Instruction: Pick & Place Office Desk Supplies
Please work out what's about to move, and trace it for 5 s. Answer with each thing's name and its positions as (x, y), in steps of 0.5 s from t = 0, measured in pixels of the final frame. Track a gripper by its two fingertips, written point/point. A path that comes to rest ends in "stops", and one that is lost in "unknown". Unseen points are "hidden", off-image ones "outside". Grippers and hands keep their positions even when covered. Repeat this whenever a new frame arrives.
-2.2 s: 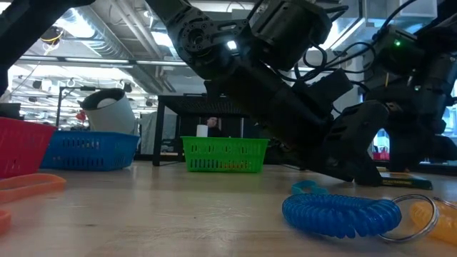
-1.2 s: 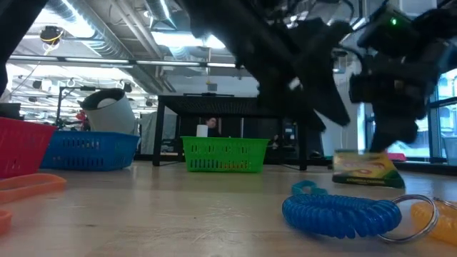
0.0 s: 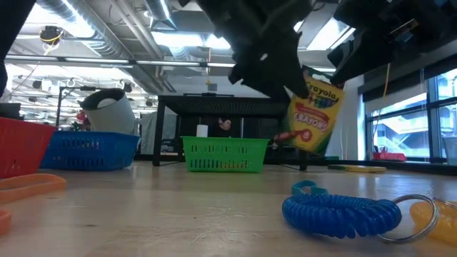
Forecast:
yellow Crayola crayon box: (315, 116) (311, 113) (312, 111) (177, 75) (38, 56) (0, 128) hidden hidden hidden hidden hidden
robot's left gripper: (291, 102)/(306, 95) (310, 95)/(316, 91) (310, 96)/(312, 95) (178, 65)/(179, 63) outside outside outside outside (60, 40)/(53, 23) (97, 129)/(70, 127) (71, 183)/(41, 188)
robot's right gripper: (332, 83)/(332, 83) (328, 78)/(328, 78) (338, 78)/(333, 85) (360, 80)/(354, 89) (356, 83)/(354, 91) (353, 82)/(352, 90) (352, 82)/(352, 91) (345, 77)/(346, 87) (340, 74)/(343, 85) stops

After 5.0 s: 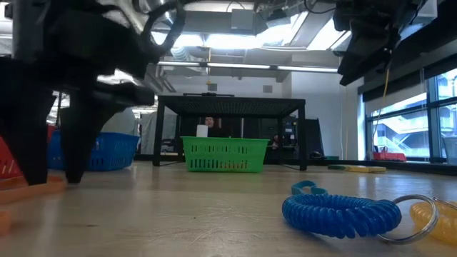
orange rubber band: (26, 188) (33, 187) (44, 186) hidden hidden hidden hidden hidden hidden hidden hidden
robot's left gripper: (71, 183)/(41, 188) (45, 205)/(43, 206) (181, 95)/(181, 95) outside outside (124, 63)/(124, 63) (84, 125)/(84, 125) (76, 129)/(85, 126) (109, 86)/(116, 76) (149, 41)/(143, 13) (200, 24)/outside
robot's right gripper: (340, 75)/(342, 85) (336, 76)/(339, 85) (335, 76)/(338, 84) (328, 70)/(332, 80) (325, 70)/(331, 80) (315, 64)/(325, 74) (306, 54)/(316, 65) (306, 54)/(316, 65) (307, 54)/(317, 66) (308, 55)/(317, 68) (323, 40)/(328, 60)

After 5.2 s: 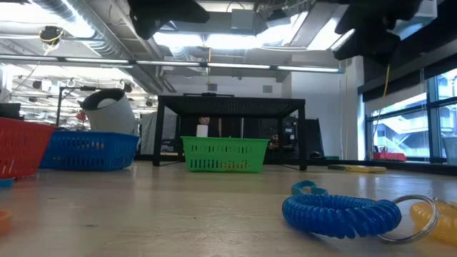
yellow coil keychain: (446, 221) (446, 221) (446, 221) (433, 217) (359, 136) (294, 52) (259, 21) (246, 24) (244, 37) (231, 67) (208, 113)
robot's left gripper: (208, 17)/outside (204, 12)/outside (203, 14)/outside (199, 23)/outside (199, 24)/outside (223, 21)/outside (242, 38)/(253, 15) (242, 43)/(250, 26) (243, 42)/(244, 39) (229, 77)/(230, 76) (200, 126)/(201, 125)
robot's right gripper: (338, 35)/(337, 59) (440, 99)/(384, 124) outside/(396, 205) (399, 216)/(395, 214) (349, 145)/(347, 146) (283, 40)/(283, 40) (261, 29)/(261, 29) (252, 22)/(253, 22) (248, 36)/(251, 44) (288, 26)/(288, 41) (315, 47)/(316, 61)

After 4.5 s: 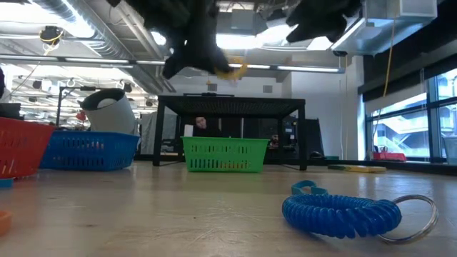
yellow coil keychain: (231, 67) (208, 113) (202, 135) (203, 145) stops
blue coil keychain: (353, 216) (353, 216) (353, 216) (353, 216) (353, 216) (353, 216) (353, 216) (350, 221) (350, 216) (331, 162) (300, 79)
blue rubber band: (309, 190) (309, 190) (309, 190) (309, 190) (309, 190) (309, 190) (309, 190) (309, 190) (309, 190) (303, 189) (294, 188)
robot's left gripper: (229, 77)/(230, 76) (200, 126)/(201, 125) (199, 152)/(200, 151) (204, 147)/(210, 146) (211, 111)/(221, 104) (219, 63)/(225, 43) (178, 25)/outside (157, 8)/outside (159, 9)/outside (164, 11)/outside (171, 14)/outside
robot's right gripper: (288, 26)/(288, 41) (315, 47)/(316, 61) (381, 64)/(379, 82) outside outside (422, 57)/(404, 82) outside/(357, 63) (441, 208)/(339, 191) (421, 252)/(329, 228) (369, 244)/(364, 242) (301, 126)/(297, 126)

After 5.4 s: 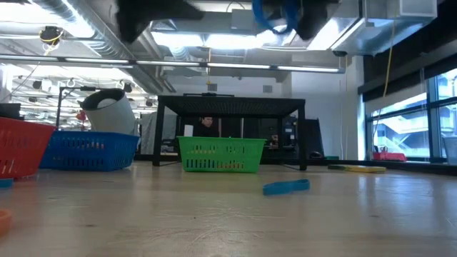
blue coil keychain: (276, 12) hidden hidden hidden hidden hidden (213, 120) (214, 143) (216, 157) stops
robot's left gripper: (204, 14)/outside outside outside outside outside (244, 45)/(245, 44) (212, 128)/(214, 128) (209, 141)/(211, 142) (210, 130)/(217, 130) (215, 86)/(222, 80) (221, 64)/(228, 54)
robot's right gripper: (261, 2)/(260, 7) outside outside outside outside outside outside (358, 7)/(362, 34) outside outside outside

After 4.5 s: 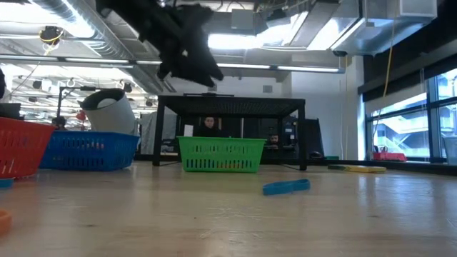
blue rubber band: hidden hidden hidden hidden hidden hidden hidden (262, 10) (258, 13) (253, 11) (250, 13)
robot's left gripper: (215, 86)/(222, 80) (221, 64)/(228, 54) (221, 63)/(227, 53) (221, 64)/(228, 55) (226, 57)/(233, 46) (239, 30)/(244, 15) (252, 12)/outside (257, 8)/outside (259, 16)/outside (261, 18)/outside (265, 7)/(265, 7)
robot's right gripper: outside outside outside outside outside (425, 71)/(425, 71) (288, 2)/(288, 2) outside (255, 4)/(255, 4) (250, 2)/(250, 2) (251, 4)/(252, 10)

